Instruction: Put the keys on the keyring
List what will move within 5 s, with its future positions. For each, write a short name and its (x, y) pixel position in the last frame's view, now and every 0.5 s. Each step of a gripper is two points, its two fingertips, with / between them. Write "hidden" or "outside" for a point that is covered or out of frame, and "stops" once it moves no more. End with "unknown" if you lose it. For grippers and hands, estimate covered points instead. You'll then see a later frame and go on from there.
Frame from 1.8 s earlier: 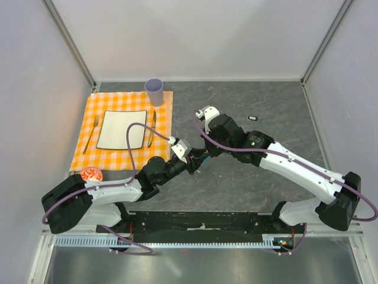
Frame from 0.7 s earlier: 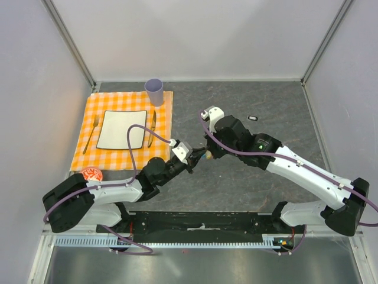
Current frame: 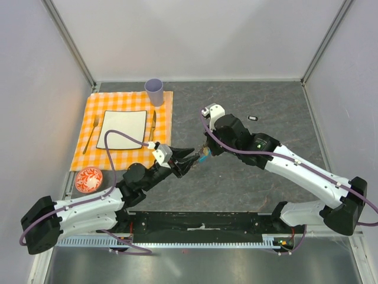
robot's right gripper: (207, 142)/(207, 142) (206, 146)/(206, 146) (205, 148)/(205, 148) (204, 150)/(204, 150) (205, 149)/(205, 149) (204, 155)/(204, 155) (208, 156)/(210, 155) (204, 153)/(207, 152) (200, 147)/(202, 145) (199, 148)/(200, 148) (201, 149)/(201, 149)

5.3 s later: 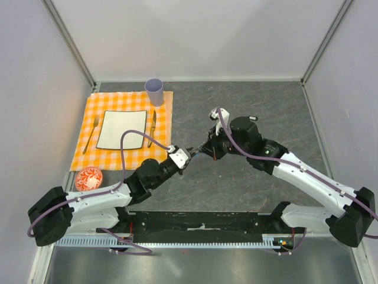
robot's right gripper: (200, 149)/(200, 149) (201, 158)/(201, 158) (204, 157)/(207, 154) (202, 153)/(205, 150) (200, 149)/(202, 147) (201, 150)/(202, 149) (203, 150)/(203, 150) (202, 151)/(202, 151) (202, 154)/(202, 154) (206, 160)/(206, 160) (206, 156)/(209, 154)

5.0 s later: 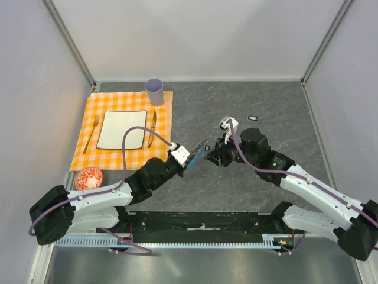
large keyring with blue handle: (196, 154) (197, 158) (197, 161) (197, 163) (201, 164) (205, 168) (208, 173) (208, 170) (207, 168) (204, 166) (203, 167)
key with yellow tag: hidden hidden hidden (199, 160) (208, 161) (210, 166) (210, 172) hidden hidden hidden hidden
robot's left gripper: (193, 153)/(194, 154) (196, 156)/(196, 157) (197, 157)/(198, 158) (196, 157)/(199, 160) (190, 148)/(197, 159) (203, 158)/(205, 170) (208, 167)/(208, 168) (206, 164)/(206, 164) (203, 159)/(203, 159) stops
robot's right gripper: (205, 156)/(208, 153) (198, 152)/(202, 150) (196, 151)/(198, 149) (200, 152)/(200, 152) (209, 151)/(209, 151) (207, 163)/(207, 163) (208, 166)/(208, 166) (210, 164)/(211, 158) (211, 163)/(213, 158) (209, 162)/(211, 157) (208, 161)/(209, 159)

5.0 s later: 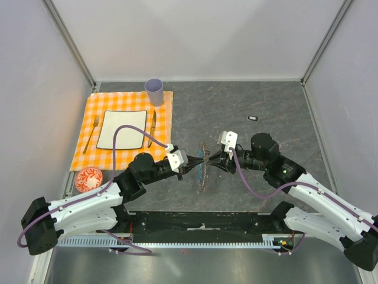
large keyring with blue handle: (203, 167) (202, 167) (201, 167) (195, 159) (199, 160) (198, 168) (200, 165) (203, 173) (198, 177) (195, 177) (195, 177)
key with yellow tag: hidden hidden hidden (195, 164) (199, 163) (199, 166) (203, 167) (209, 167) (198, 171) (190, 174) (190, 175)
robot's left gripper: (204, 159)/(204, 159) (204, 159)/(204, 159) (200, 158)/(200, 158) (202, 155)/(202, 155) (201, 153)/(201, 153) (202, 158)/(202, 158) (204, 157)/(204, 157) (202, 159)/(202, 159) (203, 158)/(203, 158) (179, 150)/(187, 157) (157, 158)/(166, 160)
robot's right gripper: (208, 162)/(209, 159) (207, 162)/(207, 162) (206, 163)/(206, 163) (198, 163)/(198, 163) (203, 156)/(203, 156) (205, 158)/(205, 158) (204, 160)/(204, 160) (210, 158)/(210, 158) (212, 160)/(214, 156) (207, 165)/(211, 160) (190, 169)/(194, 164)

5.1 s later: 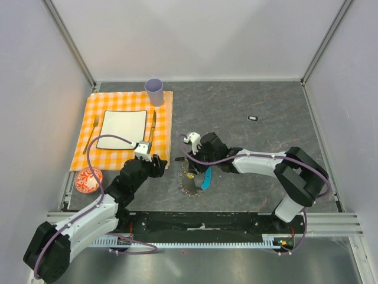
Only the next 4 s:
large keyring with blue handle: (195, 177) (197, 177) (199, 176) (201, 176) (204, 178) (204, 171) (207, 167) (210, 162) (213, 157)
key with yellow tag: (190, 175) hidden hidden hidden hidden hidden hidden hidden (221, 140)
robot's left gripper: (157, 159)/(166, 161) (158, 158)/(167, 160) (159, 158)/(168, 161) (168, 162)/(176, 166) (180, 161)/(186, 167) (181, 158)/(187, 165) (174, 154)/(182, 160) (153, 147)/(166, 149) (118, 135)/(137, 136)
robot's right gripper: (188, 170)/(192, 166) (184, 169)/(188, 165) (185, 166)/(185, 166) (195, 157)/(195, 157) (198, 161)/(198, 161) (206, 150)/(206, 150) (216, 138)/(216, 137) (235, 123)/(251, 123) (285, 113)/(308, 122)

